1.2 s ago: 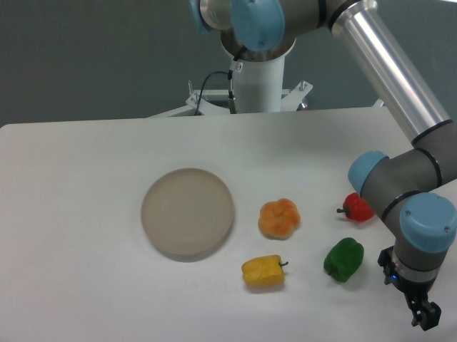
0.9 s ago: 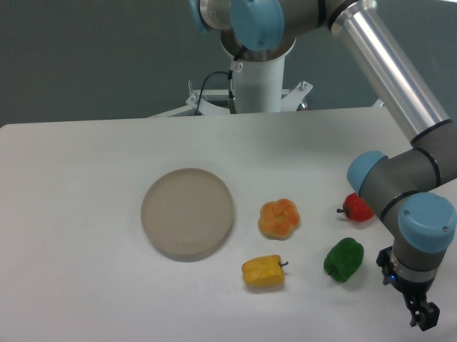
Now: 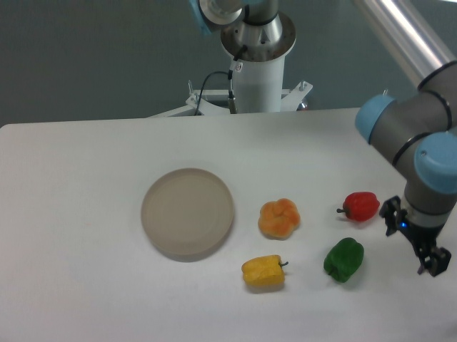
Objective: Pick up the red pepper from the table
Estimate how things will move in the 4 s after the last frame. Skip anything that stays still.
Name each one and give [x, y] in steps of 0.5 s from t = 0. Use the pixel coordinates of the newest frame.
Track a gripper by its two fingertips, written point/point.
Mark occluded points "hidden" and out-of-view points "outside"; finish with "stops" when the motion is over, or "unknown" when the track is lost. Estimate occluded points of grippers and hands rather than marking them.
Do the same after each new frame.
red pepper: [361, 207] [361, 207] [361, 207] [361, 207] [361, 207] [361, 207] [362, 207] [373, 213] [389, 230]
gripper: [421, 270]/[391, 235] [414, 239]/[393, 203] [405, 222]/[386, 187] [391, 220]/[373, 187] [380, 217]/[363, 184] [372, 216]/[356, 184] [368, 220]/[353, 192] [374, 215]/[367, 203] [398, 244]/[390, 230]

